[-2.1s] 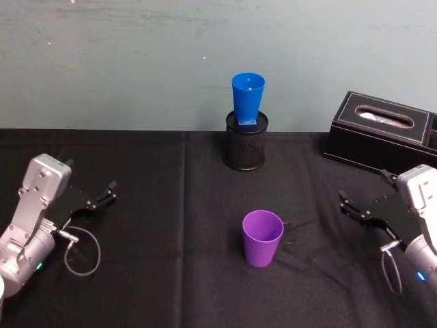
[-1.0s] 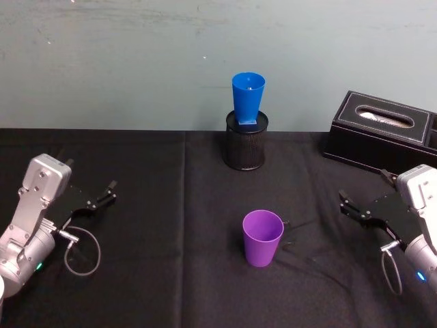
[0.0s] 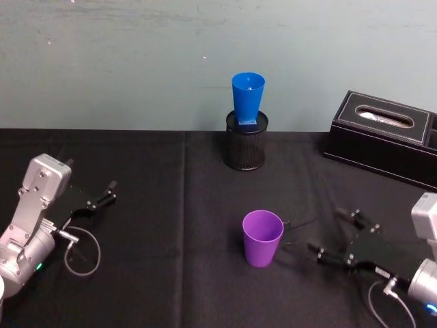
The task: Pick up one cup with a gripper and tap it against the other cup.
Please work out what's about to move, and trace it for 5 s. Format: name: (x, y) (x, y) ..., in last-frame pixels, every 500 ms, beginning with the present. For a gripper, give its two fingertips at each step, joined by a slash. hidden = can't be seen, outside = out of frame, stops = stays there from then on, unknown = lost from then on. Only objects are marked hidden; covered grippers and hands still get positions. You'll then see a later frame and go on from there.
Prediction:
purple plastic cup: (262, 237) (262, 237) (262, 237) (261, 237) (261, 236) (262, 235) (263, 235) (263, 234) (263, 233) (269, 212) (273, 178)
robot's right gripper: (308, 248)/(334, 217) (277, 263)/(296, 227) (263, 255)/(281, 221) (249, 249)/(267, 215) (243, 245)/(262, 212) (245, 241)/(259, 214) (245, 239)/(259, 215) (245, 240)/(259, 215) (245, 240)/(259, 215) (253, 217)/(267, 194) (254, 177)/(270, 154)

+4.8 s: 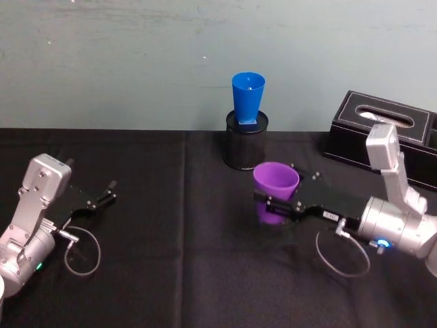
purple plastic cup: (274, 191) (272, 157) (264, 152) (264, 152) (265, 152) (265, 152) (265, 152) (265, 152) (263, 135) (263, 118) (263, 101)
robot's right gripper: (256, 194)/(271, 171) (251, 158)/(267, 136) (244, 154)/(260, 132) (245, 154)/(261, 132) (245, 154)/(261, 132) (245, 154)/(261, 132) (245, 154)/(261, 132) (245, 154)/(261, 132) (243, 136)/(261, 115) (242, 114)/(266, 100) (243, 96)/(269, 83)

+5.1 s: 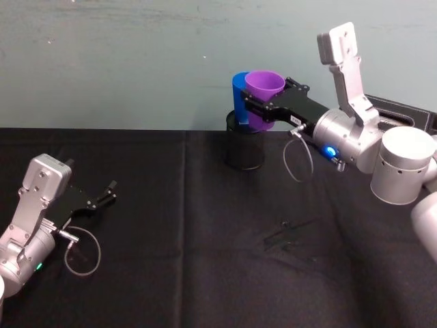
purple plastic cup: (264, 99) (262, 92) (260, 88) (260, 86) (260, 84) stops
robot's right gripper: (243, 94)/(269, 81) (243, 89)/(267, 76) (240, 85)/(264, 72) (240, 83)/(264, 71) (240, 80)/(265, 69) stops

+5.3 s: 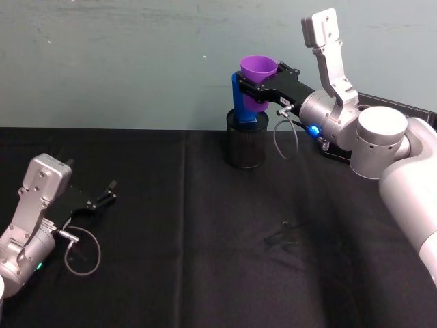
purple plastic cup: (257, 82) (255, 82) (250, 89) (246, 104) (245, 123) (244, 133) (241, 137) (239, 156) (246, 188) (248, 210) (249, 217)
robot's right gripper: (239, 78)/(263, 67) (239, 78)/(263, 67) (228, 88)/(253, 75) (225, 100)/(250, 86) (225, 122)/(249, 106) (224, 131)/(247, 114) (223, 132)/(247, 115) (218, 153)/(242, 135) (226, 193)/(249, 172) (230, 211)/(252, 192) (230, 219)/(253, 200)

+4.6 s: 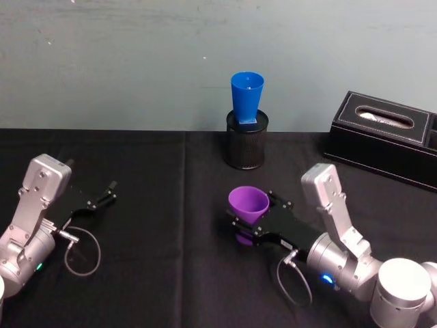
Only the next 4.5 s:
robot's right gripper: (229, 215)/(251, 196) (230, 219)/(253, 200) (229, 220)/(252, 201) (226, 224)/(256, 198) (226, 221)/(257, 195) (243, 184)/(280, 160) (297, 171)/(341, 163) (298, 181)/(340, 176) stops

